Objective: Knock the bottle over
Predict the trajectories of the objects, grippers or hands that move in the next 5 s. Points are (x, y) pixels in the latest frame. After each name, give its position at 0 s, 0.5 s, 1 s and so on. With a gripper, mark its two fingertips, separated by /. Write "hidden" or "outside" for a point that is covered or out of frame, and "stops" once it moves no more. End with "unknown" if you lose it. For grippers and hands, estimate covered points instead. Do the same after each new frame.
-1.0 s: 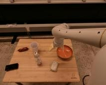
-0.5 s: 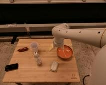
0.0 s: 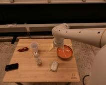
white labeled plastic bottle: (38, 59) (38, 59) (38, 59) (38, 59) (38, 59) (38, 59) (37, 59) (37, 58) (36, 58) (35, 58) (35, 57)
robot's right gripper: (50, 51)/(62, 48) (46, 52)/(58, 48) (44, 53)/(55, 49) (42, 55)/(53, 49) (40, 54)/(51, 49) (39, 55)/(50, 49) (38, 55)/(49, 49) (37, 54)/(48, 49) (36, 53)/(47, 48) (35, 53)/(46, 47) (34, 52)/(45, 46)

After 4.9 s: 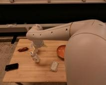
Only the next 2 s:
white labeled plastic bottle: (35, 58) (35, 57) (32, 57) (29, 57) (29, 55)
robot's right gripper: (34, 52)/(45, 46) (34, 51)/(45, 46) (34, 51)/(45, 45) (34, 50)/(44, 45) (33, 50)/(44, 44)

